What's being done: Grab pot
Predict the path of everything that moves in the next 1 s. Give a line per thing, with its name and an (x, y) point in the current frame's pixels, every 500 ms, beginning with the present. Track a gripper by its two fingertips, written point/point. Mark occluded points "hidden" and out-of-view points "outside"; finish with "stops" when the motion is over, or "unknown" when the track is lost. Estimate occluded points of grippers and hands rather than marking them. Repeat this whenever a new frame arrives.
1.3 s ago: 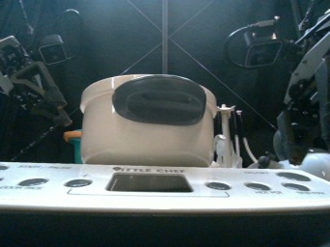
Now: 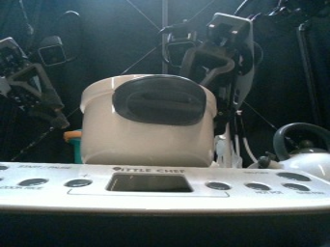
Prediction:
beige pot with gray handles: (148, 121) (191, 117) (193, 123)
right gripper: (177, 110)/(210, 138) (213, 111)/(221, 115) (214, 105)/(221, 109)

